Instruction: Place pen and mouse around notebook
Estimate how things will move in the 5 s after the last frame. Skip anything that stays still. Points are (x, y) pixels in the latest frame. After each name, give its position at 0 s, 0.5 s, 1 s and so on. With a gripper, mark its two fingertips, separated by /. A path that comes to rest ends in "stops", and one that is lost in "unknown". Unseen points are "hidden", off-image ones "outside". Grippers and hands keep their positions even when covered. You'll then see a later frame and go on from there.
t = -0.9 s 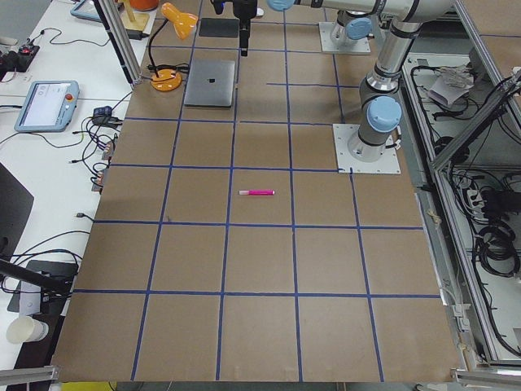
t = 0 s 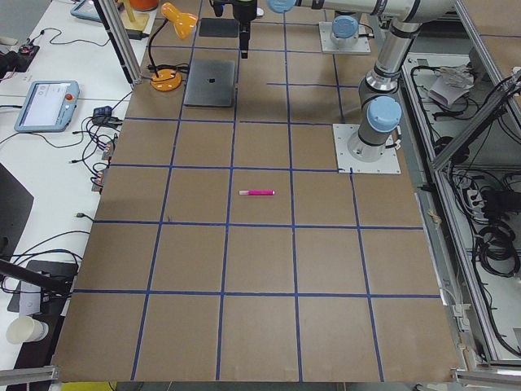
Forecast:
pink pen: (256, 193) (256, 193) (256, 193) (256, 193) (256, 185) (255, 177) (254, 158) (252, 118) (256, 101) (260, 84) (262, 82)
white computer mouse: (253, 11) (253, 11) (253, 11) (253, 11) (248, 8) (243, 4) (234, 6) (221, 18) (221, 22) (221, 27) (221, 28)
left gripper: outside outside outside (254, 15)/(254, 9) (248, 12)/(248, 6) (242, 9)/(242, 3) (233, 11)/(233, 5) (218, 21)/(219, 14) (217, 19)/(217, 13) (216, 17)/(215, 12) outside
right gripper: (244, 58)/(244, 51) (245, 97)/(246, 89) (247, 148)/(248, 140) (248, 198)/(250, 189) (251, 190)/(252, 182) (253, 183)/(254, 176) (256, 163)/(254, 157) (258, 121)/(253, 116) (260, 102)/(255, 99) (263, 83)/(257, 82) (266, 80)/(255, 79)

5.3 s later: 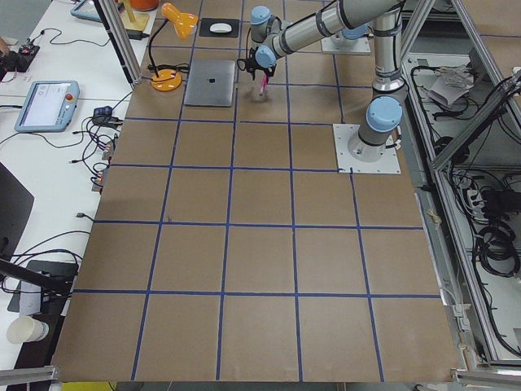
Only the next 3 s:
right gripper: (268, 81)/(254, 79) (266, 72)/(253, 65) (260, 69)/(257, 62) (257, 67)/(256, 60) (254, 65)/(254, 58) stops

